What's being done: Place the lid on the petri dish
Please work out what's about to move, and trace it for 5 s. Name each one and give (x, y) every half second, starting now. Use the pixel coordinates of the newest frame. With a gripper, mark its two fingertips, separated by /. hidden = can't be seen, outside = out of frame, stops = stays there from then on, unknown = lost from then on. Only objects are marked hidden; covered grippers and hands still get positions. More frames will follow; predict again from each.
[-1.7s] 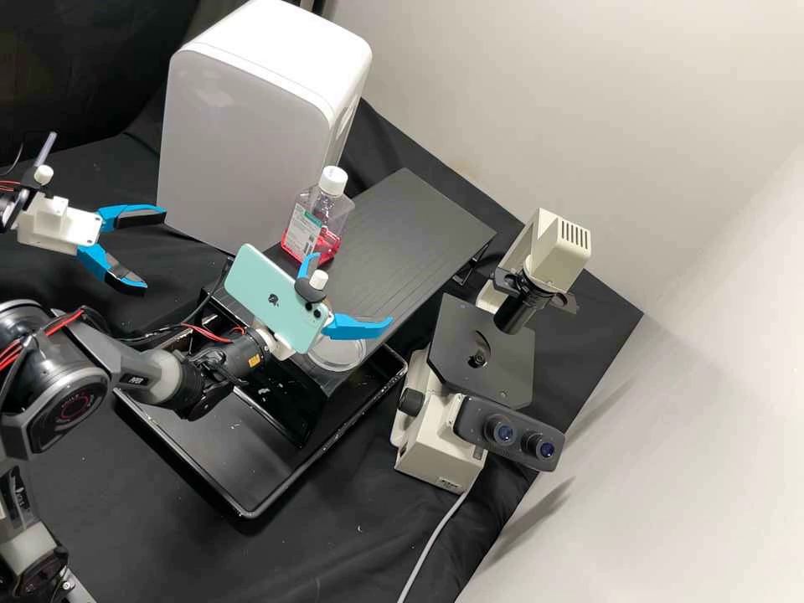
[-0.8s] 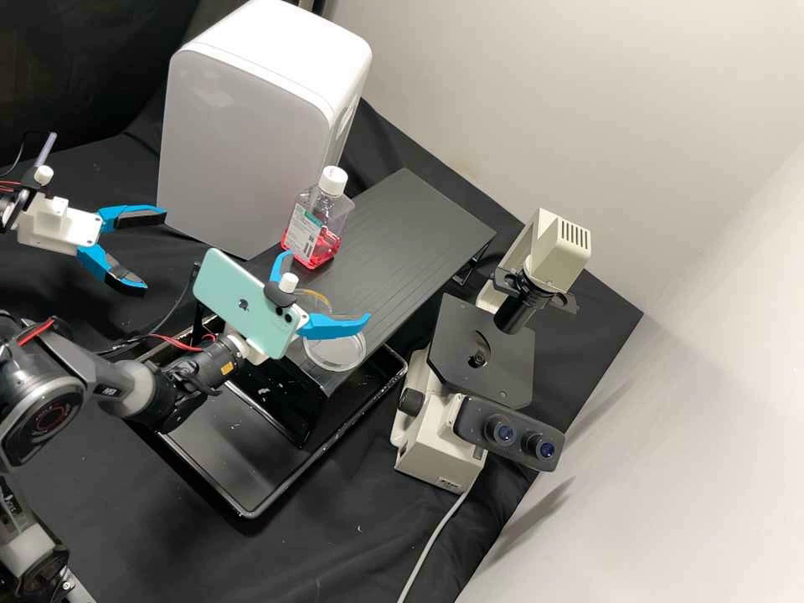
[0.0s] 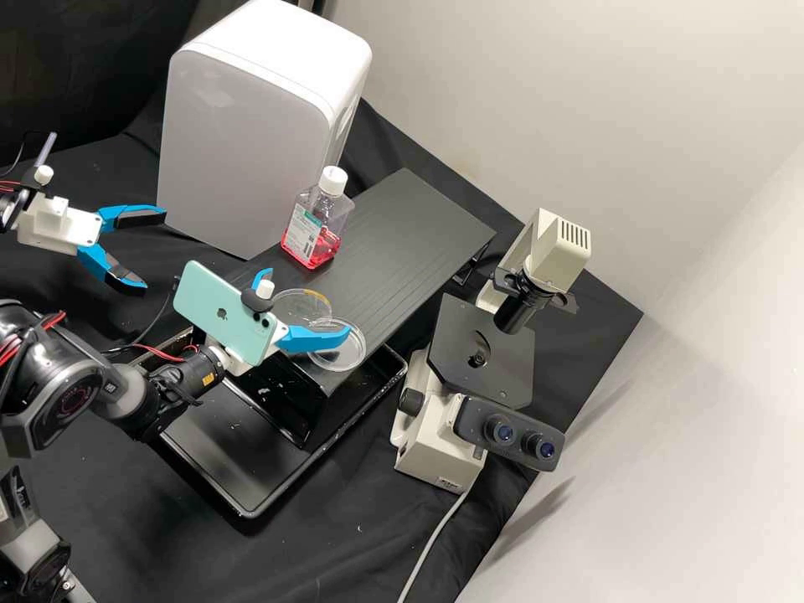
robot's right gripper: (342, 330)/(269, 274) (339, 336)/(267, 279) (338, 338)/(266, 282) (334, 330)/(282, 289) (337, 334)/(286, 292) (340, 338)/(290, 294) (354, 354)/(287, 289) (353, 354)/(286, 289) (349, 348)/(280, 284) (345, 343)/(275, 287) (339, 334)/(288, 294)

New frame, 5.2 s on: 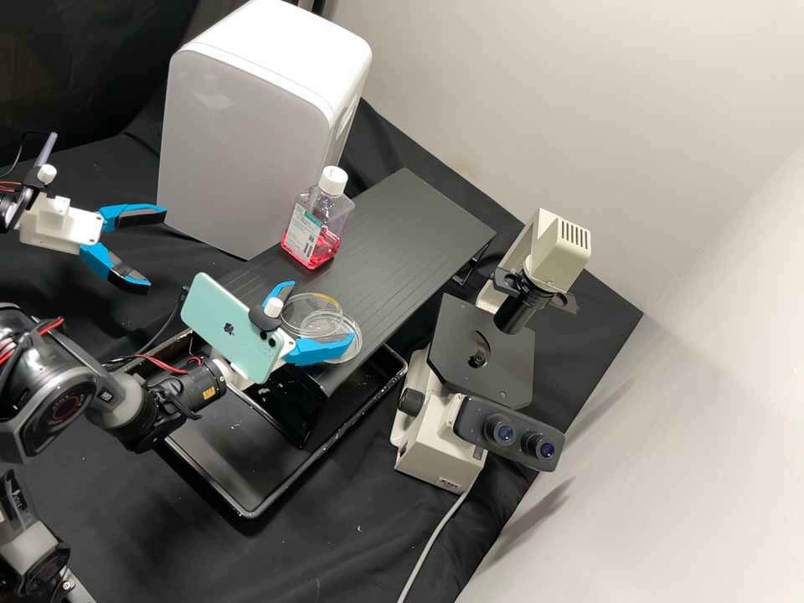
clear petri dish lid with yellow mark: (312, 318) (312, 318) (312, 318) (312, 318) (312, 317) (316, 318) (320, 320) (321, 321) (326, 326) stops
robot's right gripper: (352, 353)/(285, 288) (343, 342)/(273, 281) (345, 343)/(275, 287) (339, 334)/(288, 294) (341, 337)/(291, 296) (345, 339)/(295, 298) (358, 354)/(311, 307) (356, 358)/(310, 308) (355, 362)/(311, 307) (355, 368)/(311, 313) (357, 384)/(296, 308)

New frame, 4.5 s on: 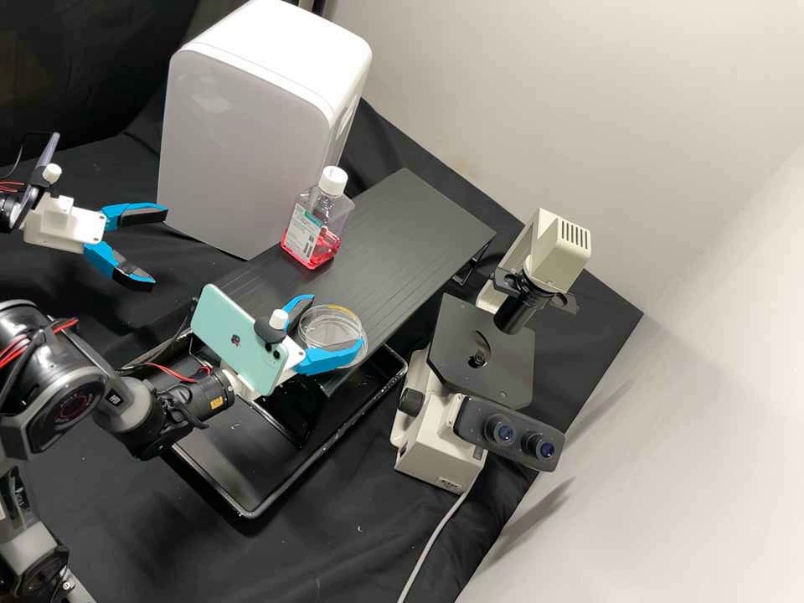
robot's right gripper: (357, 356)/(310, 309) (356, 360)/(311, 307) (355, 362)/(311, 307) (353, 370)/(309, 315) (355, 382)/(293, 308) (361, 388)/(302, 311) (362, 391)/(304, 313) (364, 387)/(306, 311) (358, 375)/(316, 320) (361, 376)/(321, 320) (364, 384)/(306, 309)

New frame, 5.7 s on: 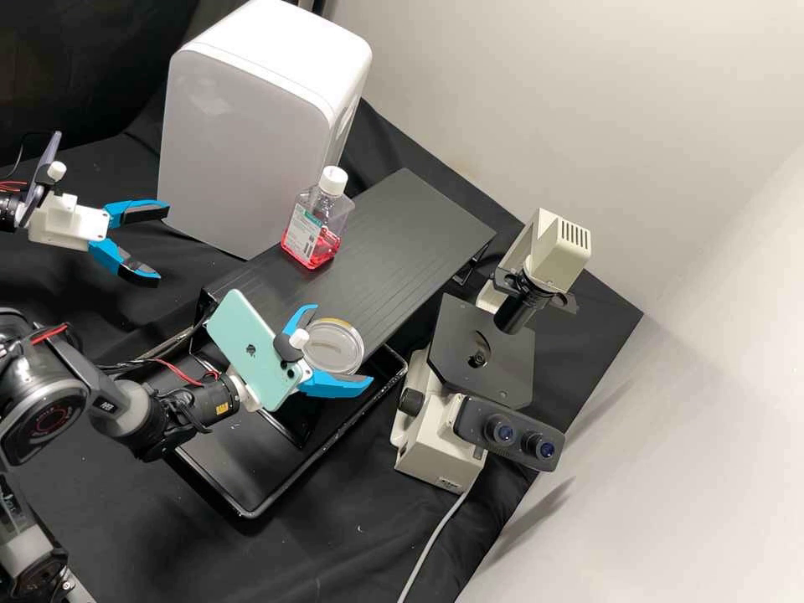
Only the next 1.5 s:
robot's right gripper: (358, 375)/(316, 320) (361, 376)/(321, 320) (364, 384)/(306, 309) (359, 377)/(299, 304)

